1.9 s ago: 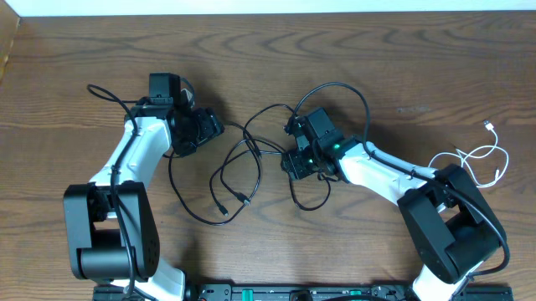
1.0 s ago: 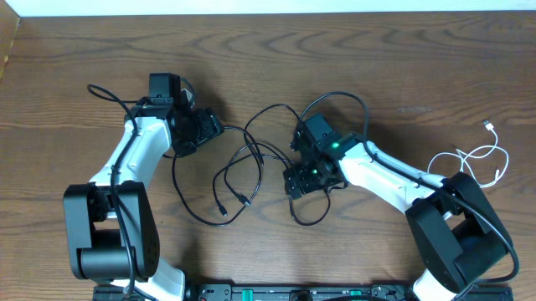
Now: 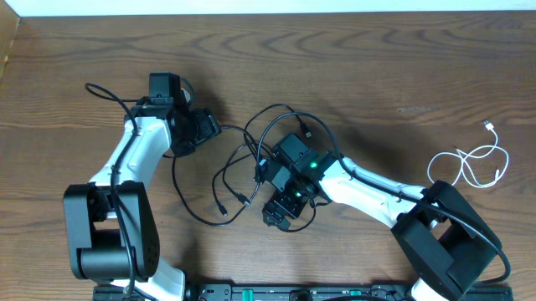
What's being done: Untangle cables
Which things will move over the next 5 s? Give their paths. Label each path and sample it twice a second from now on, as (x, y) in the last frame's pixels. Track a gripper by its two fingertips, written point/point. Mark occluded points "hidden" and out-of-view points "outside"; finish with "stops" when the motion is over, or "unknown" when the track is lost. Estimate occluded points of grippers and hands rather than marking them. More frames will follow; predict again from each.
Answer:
long black cable: (231, 159) (231, 159) (231, 159) (231, 160) (232, 164) (240, 167) (259, 161) (274, 154) (272, 165) (272, 170) (272, 170)
short black cable: (263, 184) (263, 184) (263, 184) (263, 184) (262, 186) (261, 180) (276, 163) (297, 155) (295, 170) stops
robot's right gripper: (266, 222)/(285, 194) (263, 218)/(282, 192) (250, 194)/(275, 183) (258, 189)/(270, 185) (253, 190)/(253, 190) (253, 184)/(253, 184) (263, 142)/(263, 142) (292, 115)/(292, 115) (274, 139)/(304, 111) (297, 155)/(301, 152) (292, 185)/(309, 181)

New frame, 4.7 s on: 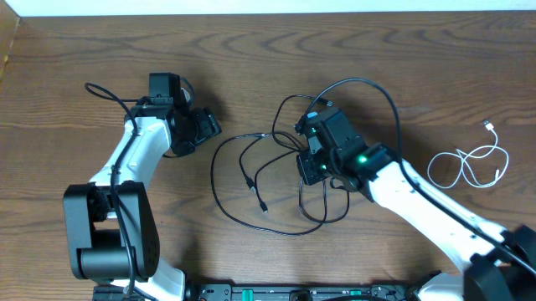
short black cable: (293, 175) (291, 172) (296, 161) (336, 121) (410, 84) (442, 96) (450, 122) (459, 139) (462, 143) stops
robot's right gripper: (297, 162)/(301, 161) (291, 194)/(298, 192) (280, 159)/(280, 159) (340, 106)/(340, 106) (429, 49)/(429, 49) (429, 90)/(429, 90) (447, 109)/(455, 108) (411, 112)/(456, 115) (360, 132)/(392, 134) (314, 152)/(345, 147) (286, 167)/(315, 152)

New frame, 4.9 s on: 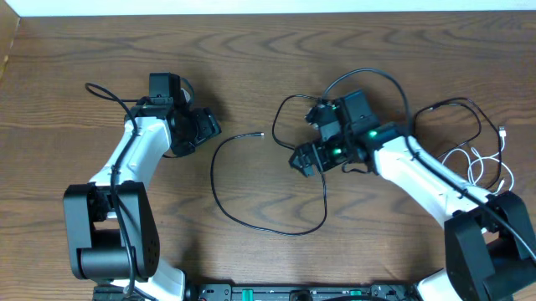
long black cable: (272, 170) (272, 170) (272, 170) (272, 170) (272, 170) (271, 169) (269, 166) (332, 120) (425, 112) (419, 120) (399, 127)
robot's right gripper: (290, 163)/(319, 150) (286, 169)/(318, 151) (287, 168)/(319, 150) (288, 170)/(320, 152) (291, 158)/(310, 148) (300, 166)/(310, 160) (302, 155)/(302, 155) (397, 56)/(397, 56) outside (506, 75)/(506, 75) (412, 102)/(449, 96)

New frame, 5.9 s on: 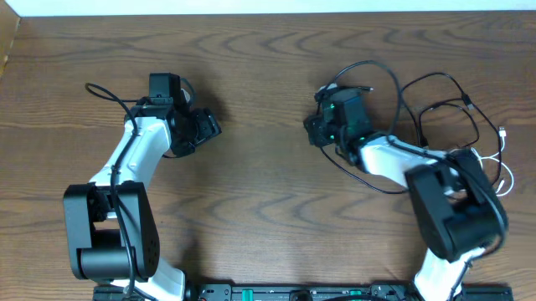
long black cable: (394, 132) (406, 123) (427, 113) (430, 138) (422, 140) stops
robot's right gripper: (306, 123)/(326, 117) (362, 114)/(362, 114) (441, 90)/(441, 90) (421, 110)/(465, 116) (387, 133)/(427, 137) (386, 134)/(426, 138) (387, 132)/(427, 136) (407, 118)/(454, 121) (421, 123)/(475, 126) (413, 172)/(464, 175) (413, 189)/(463, 191)

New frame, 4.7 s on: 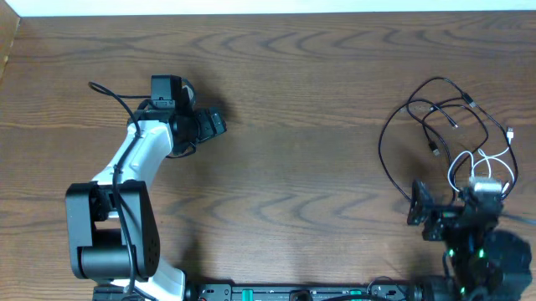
robot's left gripper: (194, 137)/(225, 124) (194, 137)/(225, 123) (194, 137)/(225, 123) (194, 137)/(225, 123) (194, 137)/(225, 123) (194, 137)/(225, 123) (194, 137)/(225, 123) (194, 137)/(225, 123) (194, 137)/(225, 123) (194, 137)/(225, 124) (177, 107)/(213, 95)
robot's right gripper: (414, 181)/(465, 183) (412, 187)/(462, 188) (418, 159)/(470, 158) (404, 166)/(450, 166) (402, 168)/(448, 168) (403, 168)/(448, 168) (397, 170)/(445, 166) stops

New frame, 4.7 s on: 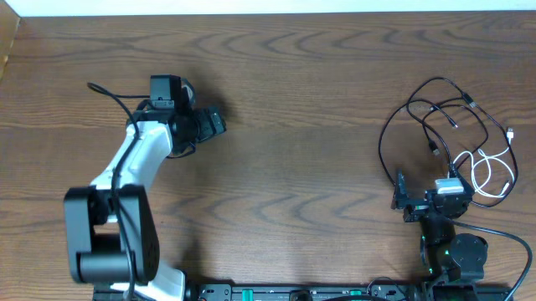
robot's left gripper: (194, 137)/(225, 123) (162, 97)/(203, 88) (134, 119)/(184, 121) (164, 209)/(205, 203) (146, 200)/(188, 191) (123, 157)/(169, 156) (143, 163)/(183, 157) (157, 171)/(198, 168) stops

